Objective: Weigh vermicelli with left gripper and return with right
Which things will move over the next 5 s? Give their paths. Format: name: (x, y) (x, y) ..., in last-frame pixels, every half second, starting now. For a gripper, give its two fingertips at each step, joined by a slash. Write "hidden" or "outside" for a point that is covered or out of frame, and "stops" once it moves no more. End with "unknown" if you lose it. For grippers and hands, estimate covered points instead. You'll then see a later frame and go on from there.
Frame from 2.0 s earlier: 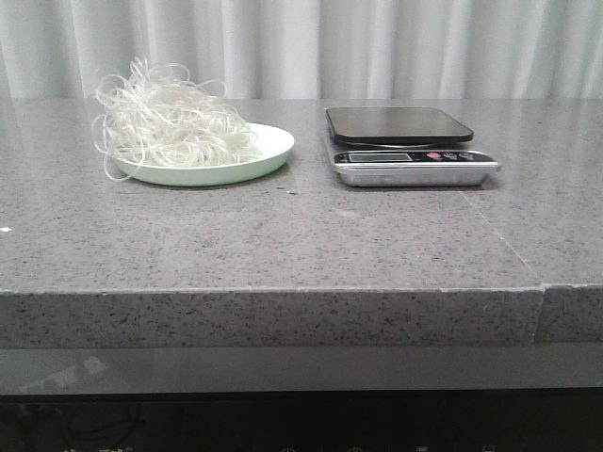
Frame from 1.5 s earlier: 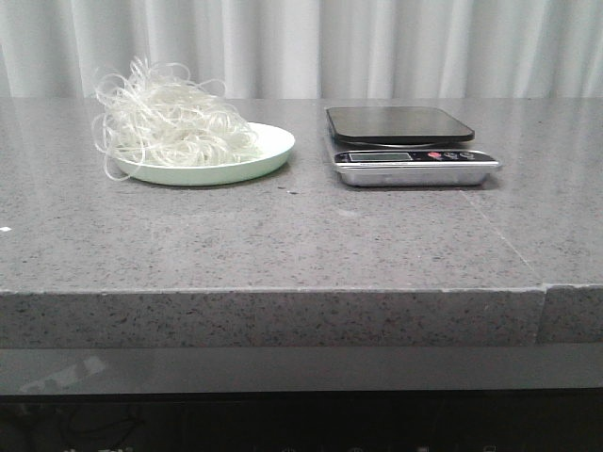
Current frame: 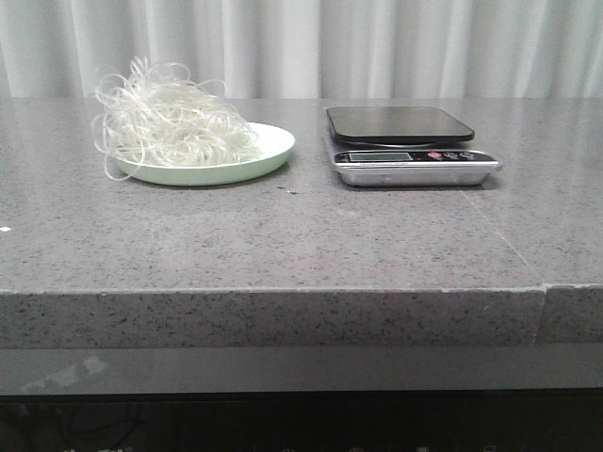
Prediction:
white vermicelli bundle: (171, 124) (171, 124) (171, 124) (171, 125) (171, 125) (174, 129) (175, 110) (193, 61) (354, 12) (398, 59) (383, 83)
left gripper: outside outside outside outside (122, 82)/(192, 92) (147, 103)/(179, 108) (162, 73)/(176, 74) outside outside (396, 8)/(410, 8) (363, 21)/(393, 28)

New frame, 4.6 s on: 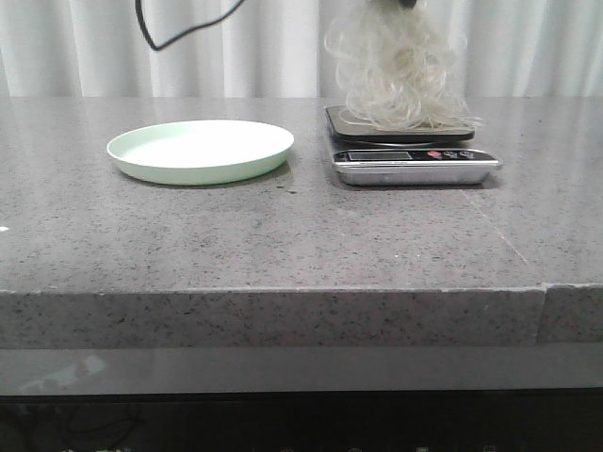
white vermicelli bundle: (400, 72) (379, 86) (379, 87) (379, 87) (379, 87) (379, 87) (379, 87) (379, 87) (379, 87) (381, 93) (382, 91)
left gripper: (396, 8)/(410, 8) (356, 24)/(389, 32) outside outside outside outside outside outside outside outside outside
right gripper: outside outside outside outside outside outside outside outside (337, 27)/(396, 25) (343, 71)/(385, 68) (346, 96)/(378, 92)

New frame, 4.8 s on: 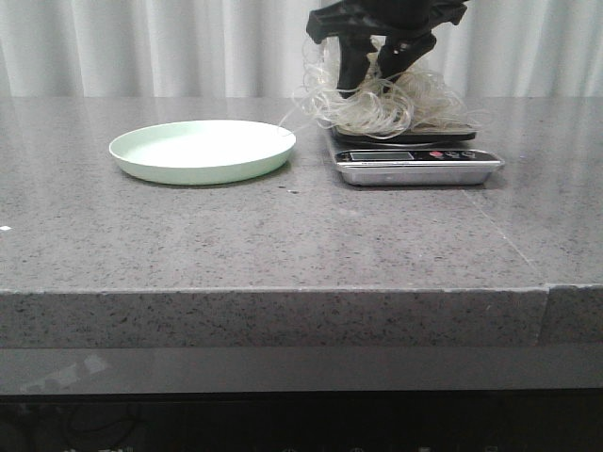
white vermicelli bundle: (383, 96) (382, 84) (382, 72) (320, 47) (218, 15) (190, 107) (178, 116) (171, 122) stops
right gripper: (346, 96)/(378, 92) outside outside outside outside (173, 42)/(199, 44) (190, 50)/(229, 49) (201, 54)/(246, 52) outside outside outside

